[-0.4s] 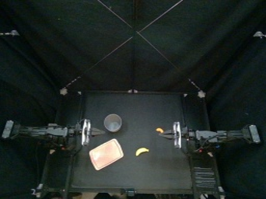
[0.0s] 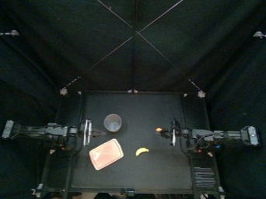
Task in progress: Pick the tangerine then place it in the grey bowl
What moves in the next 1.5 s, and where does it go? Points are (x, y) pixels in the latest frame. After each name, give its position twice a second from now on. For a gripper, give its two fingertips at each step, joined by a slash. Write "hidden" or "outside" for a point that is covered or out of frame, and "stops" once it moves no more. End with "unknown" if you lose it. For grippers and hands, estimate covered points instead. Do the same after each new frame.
right gripper: (155, 133)/(155, 133) (160, 133)/(160, 133) (161, 134)/(162, 133) (159, 134)/(162, 130)

